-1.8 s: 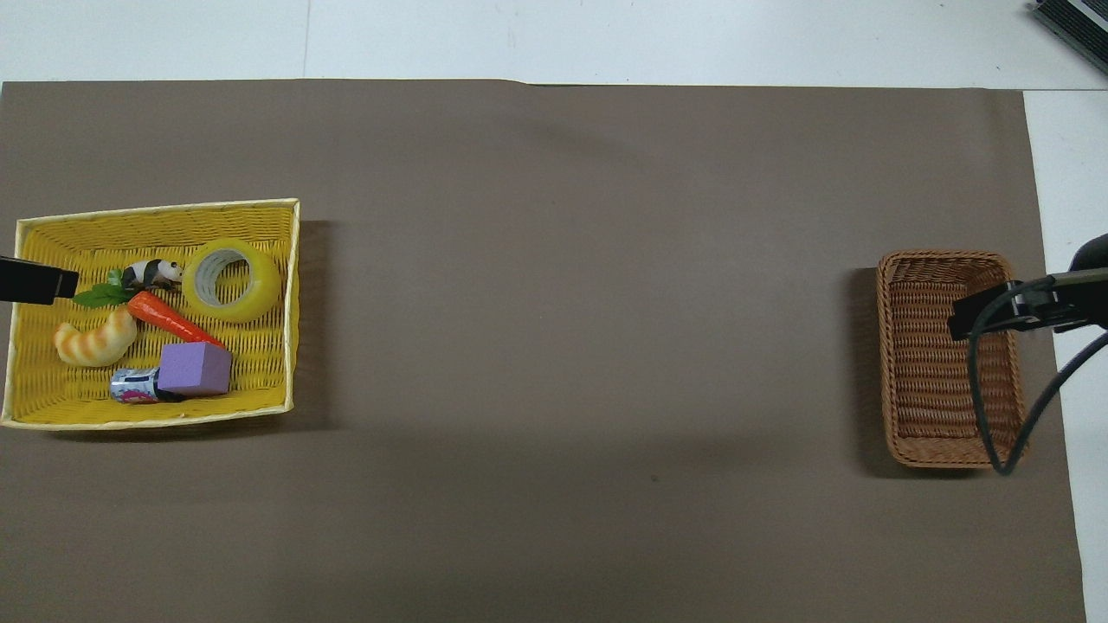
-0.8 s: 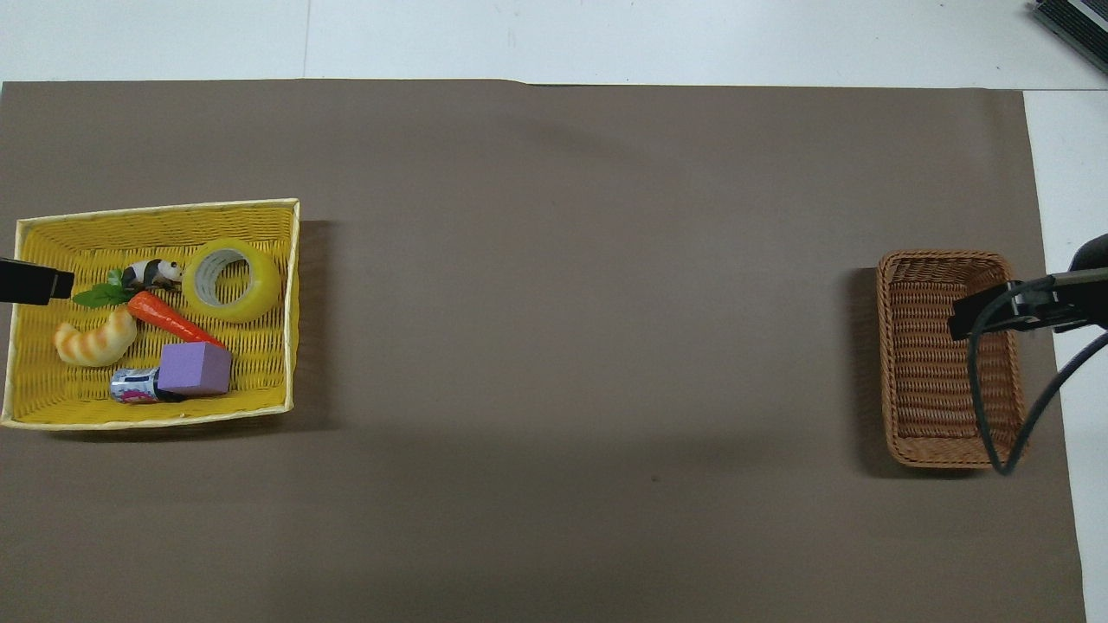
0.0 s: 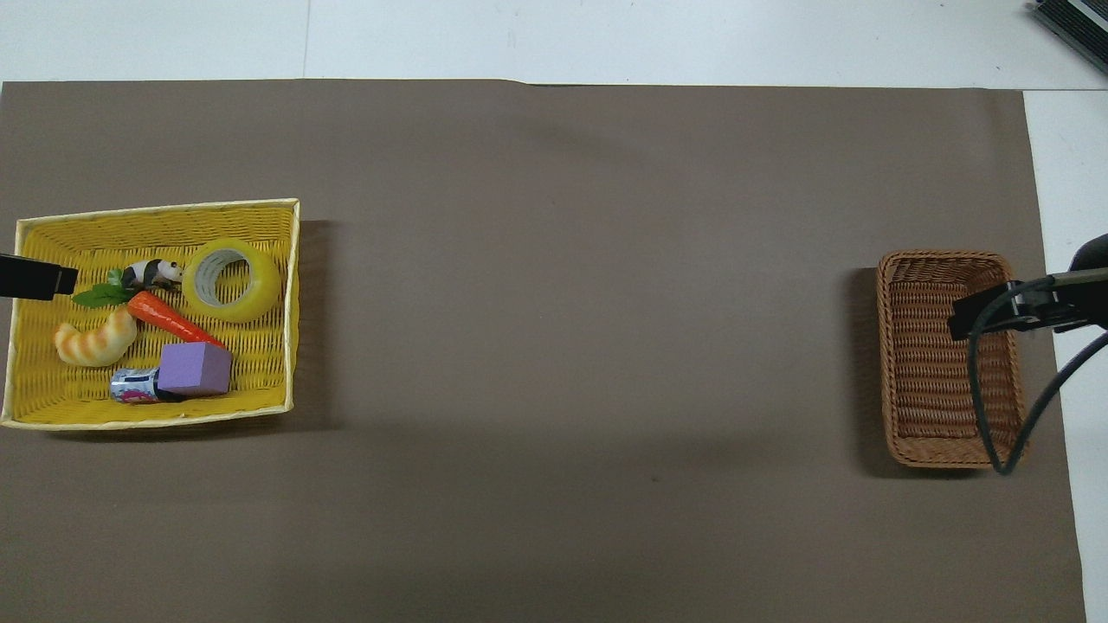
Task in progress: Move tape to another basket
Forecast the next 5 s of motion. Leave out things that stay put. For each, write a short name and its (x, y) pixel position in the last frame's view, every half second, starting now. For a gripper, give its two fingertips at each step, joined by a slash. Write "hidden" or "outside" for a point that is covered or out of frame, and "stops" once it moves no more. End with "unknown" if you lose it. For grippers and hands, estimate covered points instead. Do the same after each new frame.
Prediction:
yellow tape roll: (232, 280) (232, 280) (232, 280) (232, 280) (232, 280) (237, 282) (242, 255) (314, 242) (413, 256) (487, 277) (536, 293)
robot's left gripper: (60, 279)/outside (113, 262)/(22, 247) (168, 274)/(89, 261) (208, 267)/(140, 260) (218, 276)/(160, 275) (211, 278)/(197, 278) (209, 254)/(195, 254) (277, 234)/(262, 233) (385, 251)/(371, 251) (470, 281)/(456, 281) (505, 293)/(490, 294)
robot's right gripper: (1057, 321)/(960, 328) (1054, 321)/(958, 328) (1026, 326)/(935, 333) (960, 354)/(880, 360) (858, 349)/(791, 354) (798, 345)/(738, 345) (746, 340)/(694, 338) (693, 338)/(641, 339) (651, 332)/(598, 333) (594, 301)/(543, 292) (608, 287)/(562, 275)

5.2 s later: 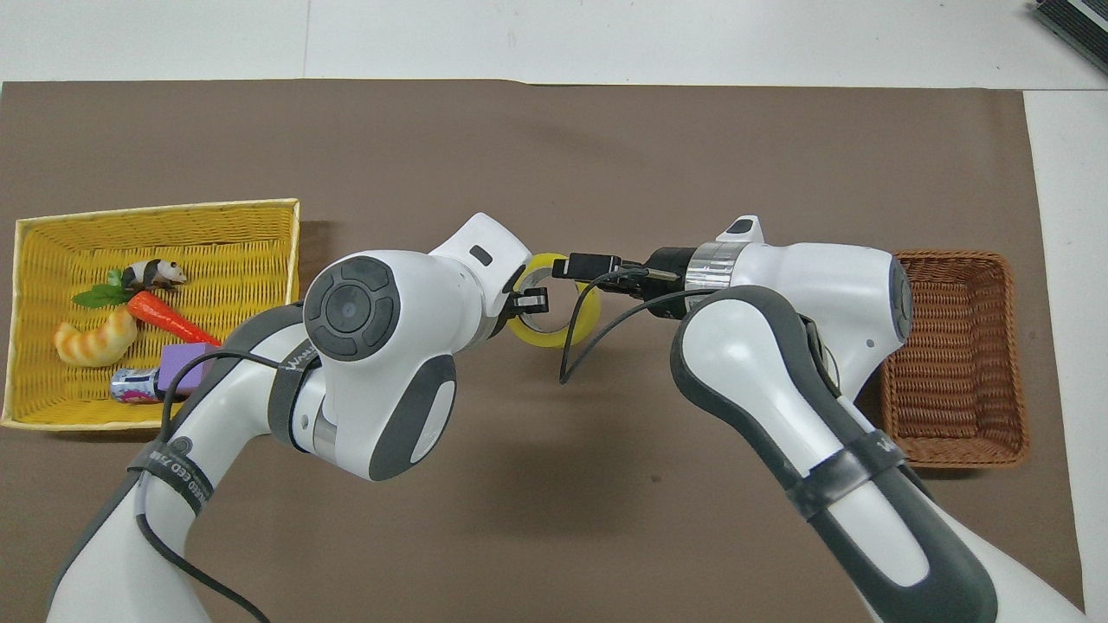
yellow tape roll: (552, 299) (559, 284) (560, 279) (558, 268) (557, 276) (589, 292) (665, 298) (759, 296) (846, 307) (927, 332) (960, 363)
robot's left gripper: (521, 300)/(506, 301) (529, 286)/(514, 288) (531, 279)/(516, 282) (530, 265)/(496, 273) (437, 246)/(367, 258) (273, 218)/(194, 211) (131, 217)/(33, 200) (91, 237)/outside stops
robot's right gripper: (606, 282)/(559, 270) (589, 278)/(559, 269) (578, 268)/(562, 263) (573, 268)/(568, 265) (575, 282)/(573, 281) (609, 299)/(607, 299) (673, 299)/(672, 299) (771, 294)/(769, 294) (887, 302)/(885, 302) (981, 319)/(979, 319) (989, 368)/(984, 368)

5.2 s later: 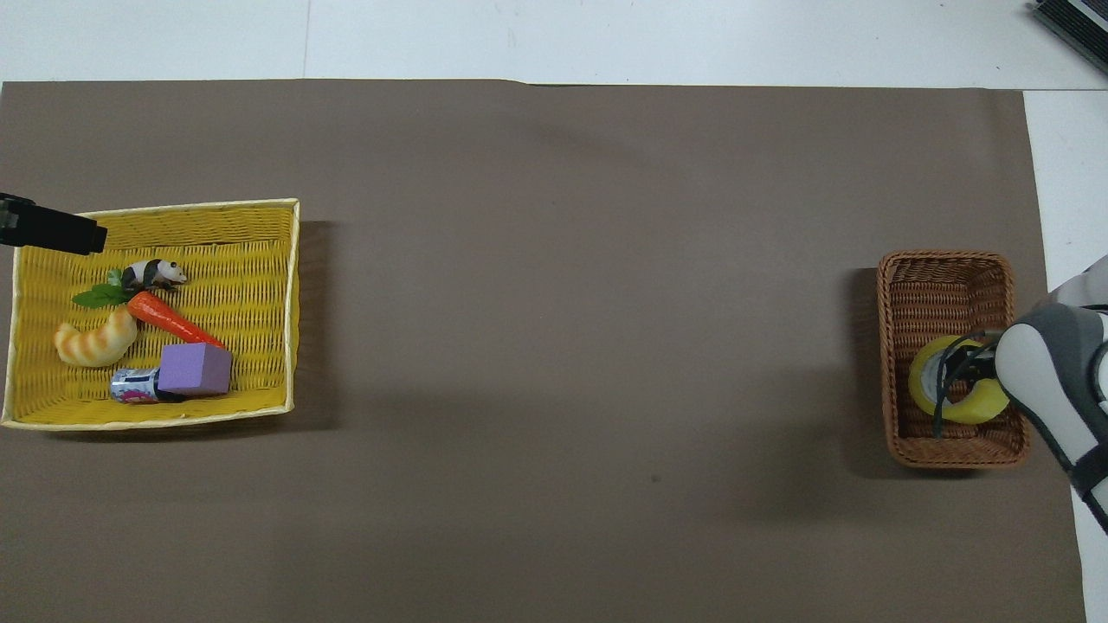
yellow tape roll: (959, 379) (979, 387) stops
robot's right gripper: (997, 383)/(970, 381) (1037, 385)/(965, 384) (1049, 357)/(971, 362) (1019, 318)/(939, 319) (965, 300)/(887, 295) (953, 277)/(876, 268) (1018, 290)/(929, 287) (1061, 301)/(963, 300) (1059, 266)/(963, 264) (1074, 270)/(978, 271) (1071, 270)/(976, 272)

